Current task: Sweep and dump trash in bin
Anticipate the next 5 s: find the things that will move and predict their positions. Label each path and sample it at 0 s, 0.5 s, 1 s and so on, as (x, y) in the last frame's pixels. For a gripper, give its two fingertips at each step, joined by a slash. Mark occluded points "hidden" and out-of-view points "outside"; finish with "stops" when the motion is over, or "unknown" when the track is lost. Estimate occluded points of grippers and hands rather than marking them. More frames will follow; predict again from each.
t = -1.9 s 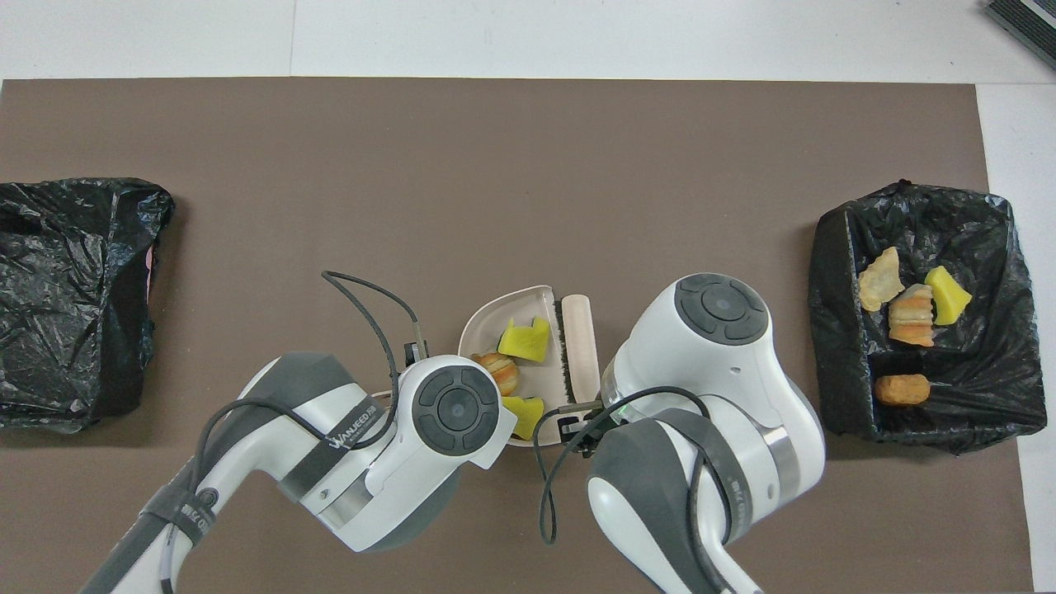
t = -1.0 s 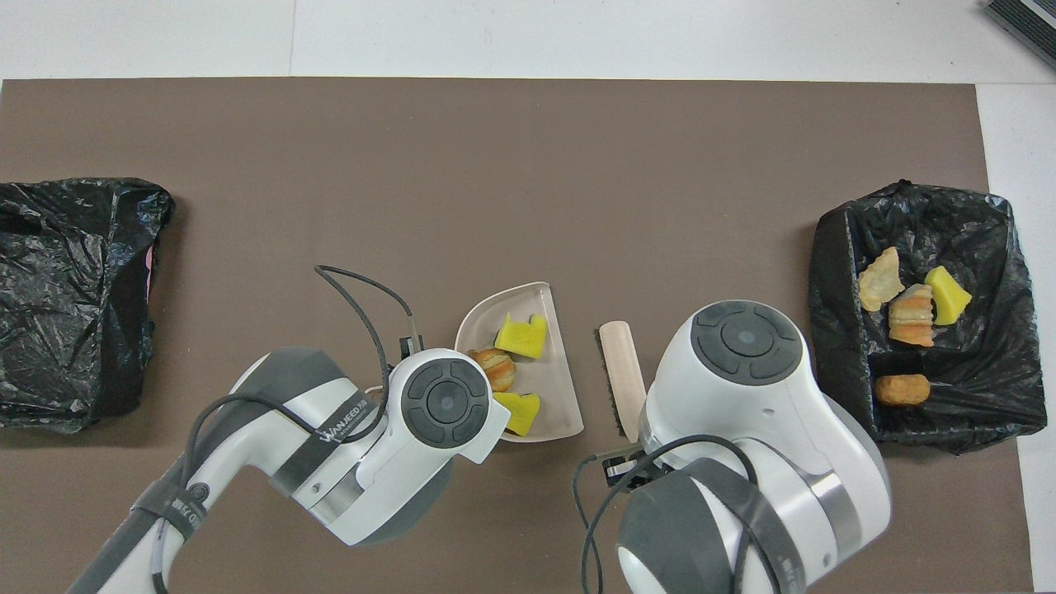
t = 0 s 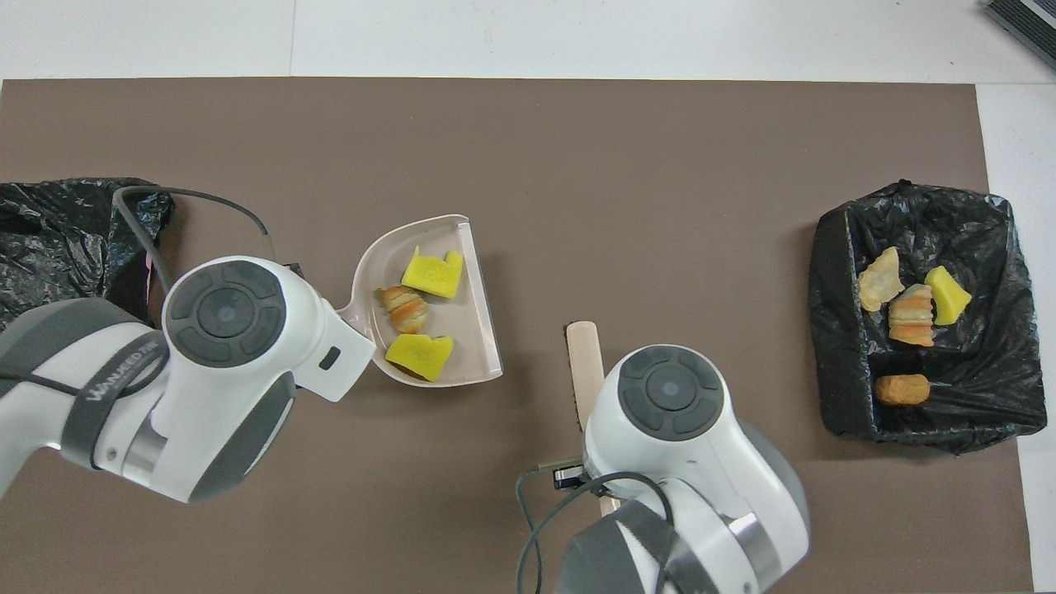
beige dustpan: (404, 304) (276, 282) (146, 285) (40, 300) (13, 294) hidden hidden hidden hidden (22, 272) (119, 251)
beige hand brush: (596, 437) (522, 466) (496, 488) stops
yellow sponge piece: (432, 272) (307, 249) (176, 253) (63, 269) (10, 270) (14, 278) (19, 289) (21, 296) (21, 295) hidden hidden
yellow sponge piece: (419, 355) (301, 336) (173, 342) (59, 357) (5, 345) hidden hidden hidden (2, 350) hidden (2, 350)
small striped croissant: (403, 309) (281, 288) (153, 294) (45, 309) hidden hidden (22, 315) (43, 318) (43, 317) hidden hidden
robot's left gripper: (306, 336)/(302, 313) (178, 323)/(171, 300) (26, 335)/(19, 310) outside outside outside outside outside outside outside outside
robot's right gripper: (616, 479)/(596, 482) (521, 508)/(503, 510) (511, 522)/(494, 523) (532, 527)/(483, 530) (571, 486)/(500, 489) (652, 402)/(574, 417) (772, 309)/(693, 332) (906, 259)/(819, 282) (1001, 257)/(906, 269) (1014, 281)/(919, 288) (1011, 286)/(917, 293)

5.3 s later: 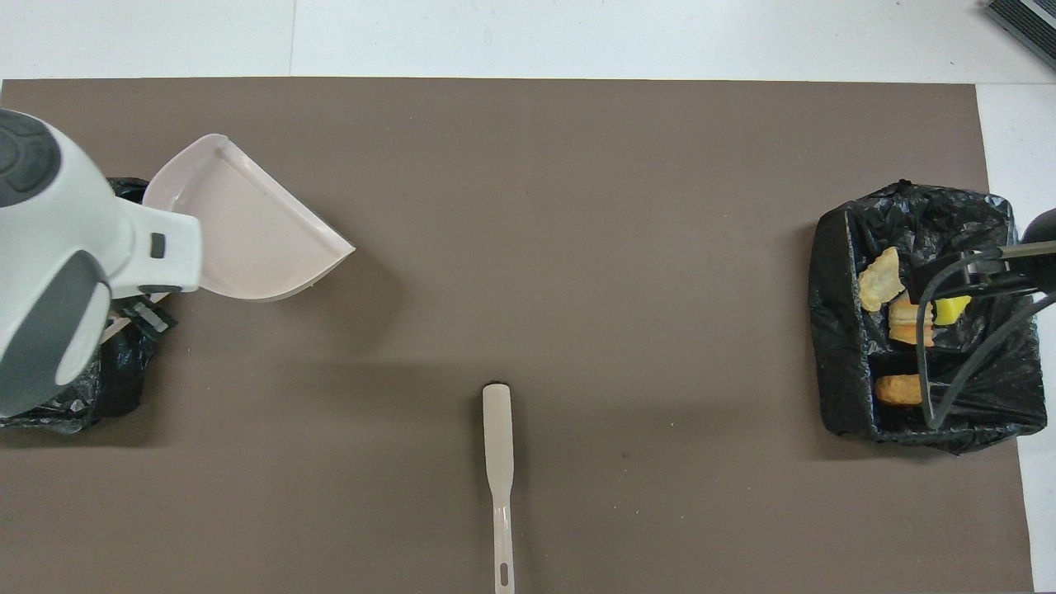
beige dustpan: (228, 229) (343, 212) (440, 227) (466, 233) (486, 239) (500, 241) stops
robot's left gripper: (141, 312)/(120, 294) (302, 303)/(279, 293) (435, 303)/(413, 299) (471, 294)/(449, 293) (497, 294)/(477, 294) (509, 299)/(489, 299) (509, 269)/(447, 274) (416, 268)/(347, 274) (275, 313)/(195, 309) (187, 323)/(94, 318) (128, 308)/(22, 300)
robot's right gripper: (1011, 284)/(916, 291) (982, 279)/(891, 283) stops

